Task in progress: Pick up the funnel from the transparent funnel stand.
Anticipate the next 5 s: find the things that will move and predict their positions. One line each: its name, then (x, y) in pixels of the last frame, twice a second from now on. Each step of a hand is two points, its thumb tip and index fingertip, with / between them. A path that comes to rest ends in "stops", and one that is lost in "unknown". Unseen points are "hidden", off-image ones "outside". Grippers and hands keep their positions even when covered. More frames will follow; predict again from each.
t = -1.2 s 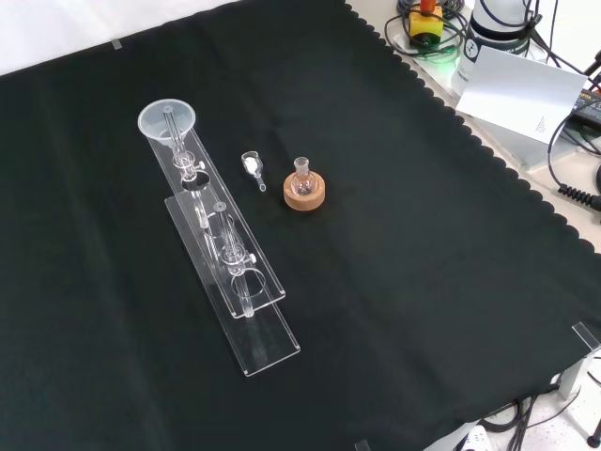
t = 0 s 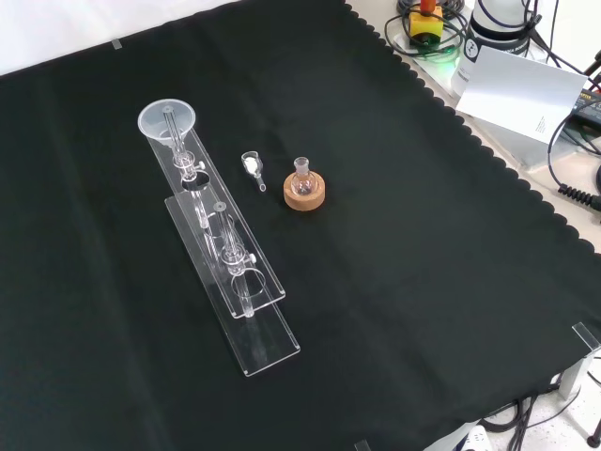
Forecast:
five-fingered robot hand: outside outside outside (216, 10)/(141, 0) (214, 27)/(136, 11) (214, 56)/(133, 43) (218, 85)/(131, 82) (219, 106)/(130, 109) (216, 114)/(129, 116) (214, 122)/(127, 123) (212, 126)/(125, 126)

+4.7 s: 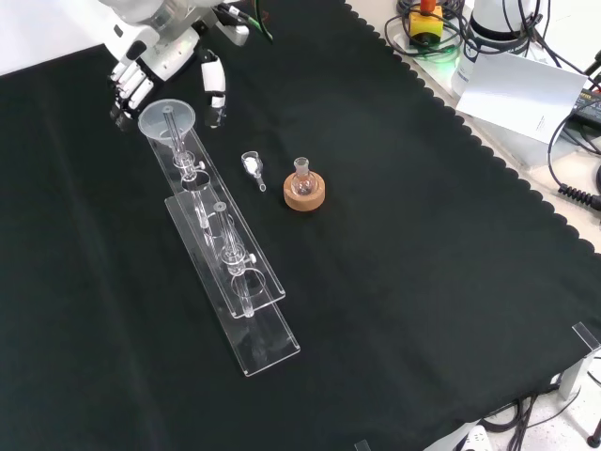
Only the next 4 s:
translucent plastic funnel: (169, 130) (169, 130) (169, 130) (170, 129) (172, 128) (175, 124) (176, 110) (182, 84) (189, 57)
five-fingered robot hand: (213, 125)/(127, 126) (211, 127)/(123, 126) (210, 129)/(123, 126) (209, 130)/(128, 125) (206, 128)/(133, 123) (206, 123)/(137, 118) (207, 111)/(136, 102) (215, 87)/(142, 73) (223, 63)/(147, 44)

